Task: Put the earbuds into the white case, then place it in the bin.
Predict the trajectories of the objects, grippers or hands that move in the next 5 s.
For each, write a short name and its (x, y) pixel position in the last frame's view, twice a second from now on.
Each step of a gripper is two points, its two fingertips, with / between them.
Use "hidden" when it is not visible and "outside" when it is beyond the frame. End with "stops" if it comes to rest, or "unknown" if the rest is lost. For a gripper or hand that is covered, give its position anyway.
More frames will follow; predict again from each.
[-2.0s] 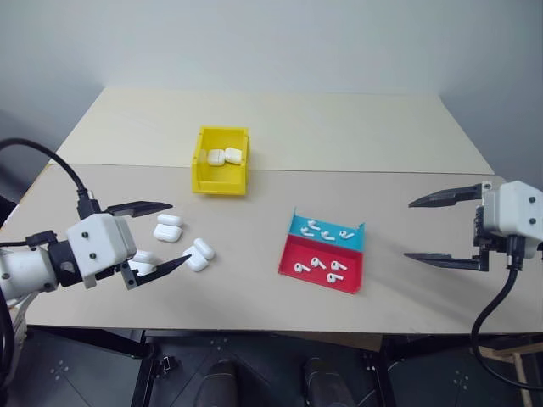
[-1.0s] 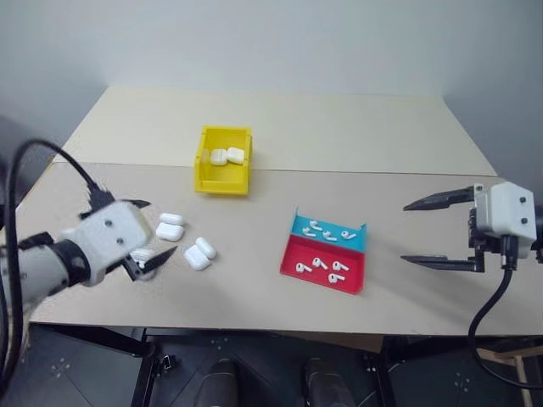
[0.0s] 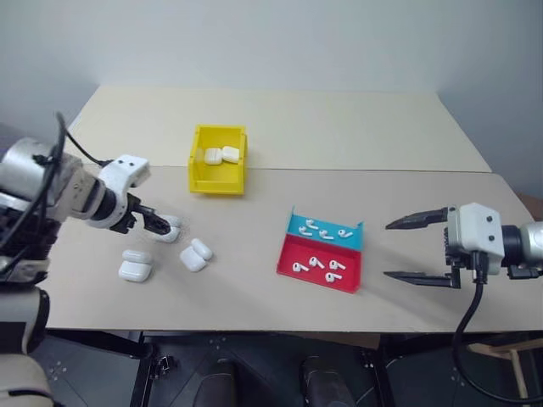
white earbud case: (168, 228) (168, 228) (168, 228) (166, 226) (190, 177) (216, 162) (235, 256) (238, 286) (238, 287) (239, 284) (240, 282)
left gripper: (159, 222)/(170, 231) (161, 223)/(179, 234) (161, 224)/(185, 237) (158, 226)/(178, 236) (183, 175)/(208, 191) (209, 157)/(239, 182) (236, 239)/(251, 279) (243, 265)/(251, 311) (243, 265)/(253, 312) (244, 263)/(253, 310) (245, 262)/(254, 307)
right gripper: (385, 227)/(383, 273) (386, 227)/(382, 272) (386, 226)/(382, 271) (386, 226)/(382, 272) (372, 227)/(374, 274) (352, 240)/(358, 285) (338, 263)/(338, 283) (334, 266)/(335, 285) (334, 268)/(334, 284) (334, 270)/(334, 283) (333, 273)/(333, 282)

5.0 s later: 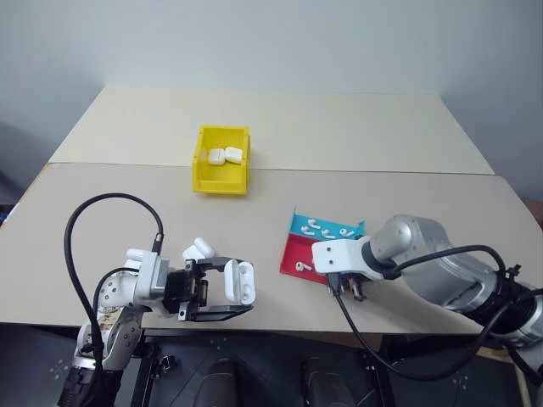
white earbud case: (240, 282) (241, 281) (247, 259) (271, 245) (272, 246) (275, 247) (276, 248) (274, 251) (262, 269) (252, 288) (260, 289)
white earbud: hidden hidden (322, 187) (313, 201) (294, 216) (283, 224) (282, 231) (281, 240) (268, 258) (257, 277) (264, 277)
left gripper: (245, 262)/(254, 307) (246, 260)/(255, 305) (254, 238)/(264, 288) (273, 222)/(286, 275) (275, 222)/(288, 276) (277, 224)/(290, 277) (278, 225)/(291, 278) (276, 228)/(288, 281) (264, 247)/(274, 296) (253, 266)/(264, 313) (259, 267)/(273, 314)
right gripper: (333, 273)/(333, 282) (332, 270)/(332, 279) (317, 180)/(313, 195) (304, 192)/(303, 212) (287, 207)/(285, 227) (275, 215)/(274, 235) (273, 216)/(272, 243) (281, 209)/(280, 246) (315, 205)/(313, 234) (346, 208)/(346, 227) (341, 216)/(345, 231)

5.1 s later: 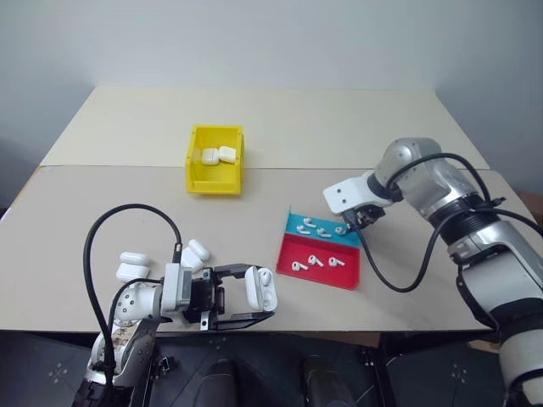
white earbud case: (261, 289) (262, 286) (262, 287) (263, 287) (264, 286) (266, 285) (266, 285) (266, 275) (279, 229) (289, 225) (291, 226)
white earbud: (266, 277) (266, 274) (267, 275) (267, 275) (268, 274) (270, 273) (270, 273) (271, 263) (284, 217) (295, 214) (298, 214)
white earbud: (342, 231) (341, 231) (341, 231) hidden hidden hidden hidden (332, 188) (357, 143) (323, 198) (305, 220)
left gripper: (260, 267)/(275, 314) (261, 264)/(276, 310) (261, 265)/(276, 311) (262, 265)/(276, 312) (262, 264)/(277, 311) (264, 263)/(278, 309) (264, 263)/(278, 309) (265, 253)/(281, 298) (276, 209)/(294, 255) (288, 205)/(303, 253) (291, 205)/(305, 253)
right gripper: (339, 217)/(344, 231) (338, 223)/(344, 235) (337, 226)/(343, 236) (338, 227)/(342, 236) (339, 228)/(342, 235) (339, 228)/(342, 235) (339, 228)/(342, 235) (331, 183)/(330, 194) (355, 134)/(349, 151) (319, 190)/(316, 209) (302, 211)/(299, 230)

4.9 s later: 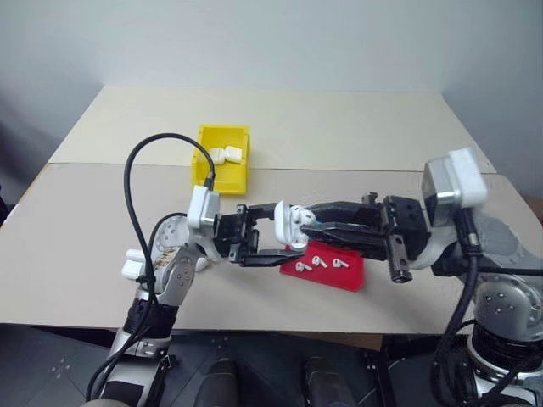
white earbud case: (291, 226) (292, 226) (293, 226) (294, 226) (299, 225) (305, 226) (305, 227) (270, 114) (221, 163) (223, 170) (225, 170)
white earbud: (306, 219) (301, 227) (300, 233) (300, 235) (306, 234) (311, 234) hidden hidden hidden hidden hidden
left gripper: (291, 205)/(305, 253) (292, 205)/(306, 253) (292, 205)/(306, 253) (293, 205)/(306, 253) (297, 204)/(312, 249) (302, 204)/(316, 248) (300, 207)/(312, 248) (260, 110)/(284, 131) (210, 159)/(232, 164) (202, 131)/(244, 128) (206, 157)/(236, 182)
right gripper: (302, 209)/(300, 229) (300, 218)/(295, 237) (294, 219)/(292, 246) (313, 217)/(313, 242) (286, 219)/(286, 232) (266, 222)/(265, 227) (283, 214)/(282, 219) (320, 140)/(320, 143) (329, 170)/(329, 173) (326, 180)/(326, 182) (377, 213)/(377, 215)

